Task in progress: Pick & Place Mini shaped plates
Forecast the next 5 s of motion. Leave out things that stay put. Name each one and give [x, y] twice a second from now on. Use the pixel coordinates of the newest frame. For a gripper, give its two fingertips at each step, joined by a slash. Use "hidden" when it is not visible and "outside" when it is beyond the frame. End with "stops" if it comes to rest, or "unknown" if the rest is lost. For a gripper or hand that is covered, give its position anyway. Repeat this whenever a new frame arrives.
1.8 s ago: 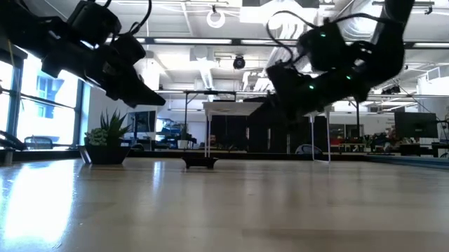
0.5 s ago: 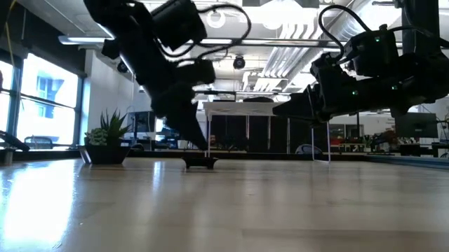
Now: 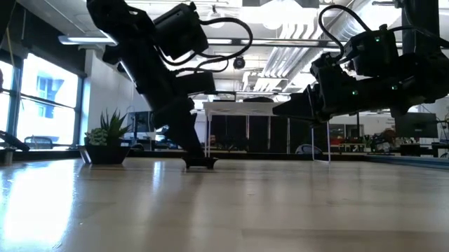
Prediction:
small black scalloped dish: [200, 162] [201, 162] [201, 162] [201, 162] [201, 162] [203, 123] [215, 67] [225, 88] [224, 98] [224, 102] [224, 102]
robot's left gripper: [201, 157]/[202, 159] [201, 157]/[202, 159] [200, 159]/[200, 160] [197, 158]/[198, 161] [198, 166]/[198, 167] [201, 125]/[201, 125] [215, 67]/[215, 68] [224, 91]/[224, 91] [225, 98]/[225, 99] [222, 93]/[224, 97] [220, 96]/[221, 100]

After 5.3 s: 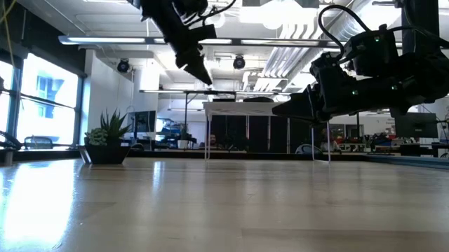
black fluted bowl: [104, 155] [104, 155] [104, 155] [104, 155] [134, 145] [171, 132] [208, 135] [234, 150] [240, 157] stops
robot's left gripper: [211, 86]/[211, 86] [155, 113]/[155, 113] [108, 129]/[108, 128] [100, 142]/[102, 141] [99, 149]/[99, 149] [138, 130]/[138, 130] [205, 134]/[205, 134] [224, 152]/[224, 152] [223, 142]/[226, 140] [208, 100]/[208, 100] [176, 87]/[176, 87]
robot's right gripper: [273, 110]/[273, 110] [273, 111]/[273, 112] [273, 111]/[273, 111] [273, 110]/[273, 111] [273, 110]/[273, 111] [272, 104]/[272, 105] [282, 98]/[282, 98] [282, 97]/[282, 97] [282, 98]/[282, 98] [267, 101]/[267, 101] [271, 121]/[275, 123]

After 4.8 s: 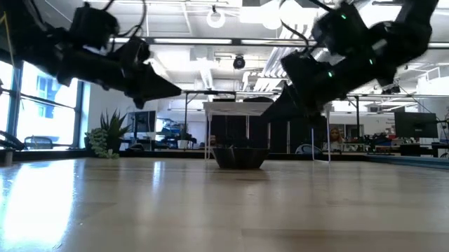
black fluted bowl: [240, 157] [240, 157] [240, 158] [239, 152] [248, 115] [292, 65] [308, 81] [307, 90] [307, 98] stops
robot's left gripper: [184, 93]/[184, 93] [173, 91]/[173, 91] [173, 94]/[173, 94] [173, 94]/[173, 94] [173, 93]/[173, 93] [173, 93]/[173, 93] [173, 91]/[173, 91] [173, 91]/[173, 91] [173, 91]/[173, 91] [171, 99]/[171, 99] [156, 114]/[156, 114]
robot's right gripper: [261, 117]/[262, 118] [258, 130]/[264, 133] [257, 149]/[263, 151] [256, 153]/[256, 153] [254, 107]/[254, 107] [312, 62]/[312, 62] [320, 79]/[320, 79] [320, 85]/[320, 86] [311, 81]/[318, 84] [297, 68]/[298, 68] [300, 67]/[300, 68]

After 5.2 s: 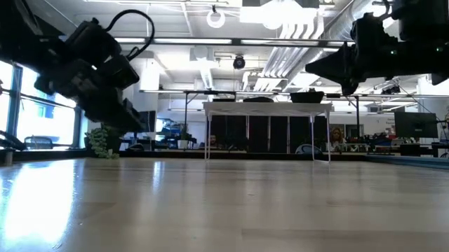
shallow black oval dish: hidden hidden hidden hidden hidden hidden hidden [29, 107] [146, 105] [248, 115] [267, 141]
robot's left gripper: [144, 128]/[144, 128] [30, 130]/[22, 126] outside outside outside outside outside [58, 106]/[58, 106] [166, 112]/[166, 112] [231, 124]/[231, 124] [245, 144]/[245, 144]
robot's right gripper: [305, 67]/[305, 67] [306, 57]/[306, 57] stops

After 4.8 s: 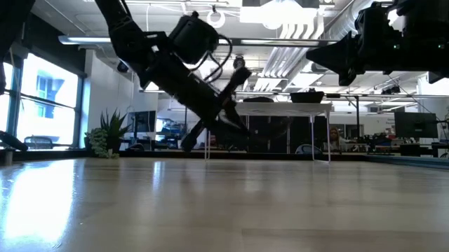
shallow black oval dish: [271, 131] [260, 155] [263, 160] [267, 161] [269, 162] [269, 162] [267, 162] [235, 82] [253, 80] [259, 94] [258, 100]
robot's left gripper: [251, 136]/[251, 136] [237, 157]/[237, 156] [232, 160]/[238, 156] [230, 145]/[232, 142] [189, 115]/[189, 115] [171, 120]/[171, 119] [171, 120]/[171, 119] [171, 120]/[171, 119] [167, 129]/[167, 129] stops
robot's right gripper: [306, 54]/[306, 54] [306, 52]/[306, 53] [306, 55]/[306, 55] [293, 76]/[294, 77] [287, 120]/[290, 122] [280, 155]/[286, 159] [279, 158]/[279, 158] [248, 89]/[248, 89] [269, 82]/[269, 82] [272, 92]/[273, 93] [268, 91]/[273, 95]

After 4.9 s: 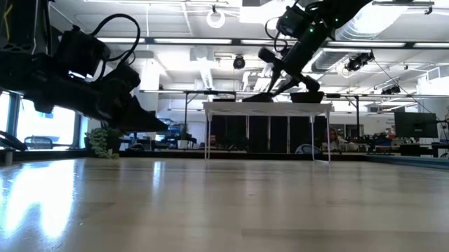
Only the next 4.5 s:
robot's left gripper: [167, 130]/[167, 129] [168, 129]/[168, 129] [169, 127]/[169, 127] [170, 122]/[170, 121] [166, 89]/[166, 89] [158, 89]/[158, 88] [142, 88]/[142, 88] [124, 83]/[124, 83] stops
robot's right gripper: [268, 93]/[273, 96] [272, 86]/[273, 86] [272, 94]/[272, 94] [270, 92]/[270, 92] [265, 78]/[265, 78] [315, 67]/[315, 67] [335, 76]/[335, 76] [340, 75]/[340, 75] [340, 82]/[340, 82] [341, 92]/[341, 92]

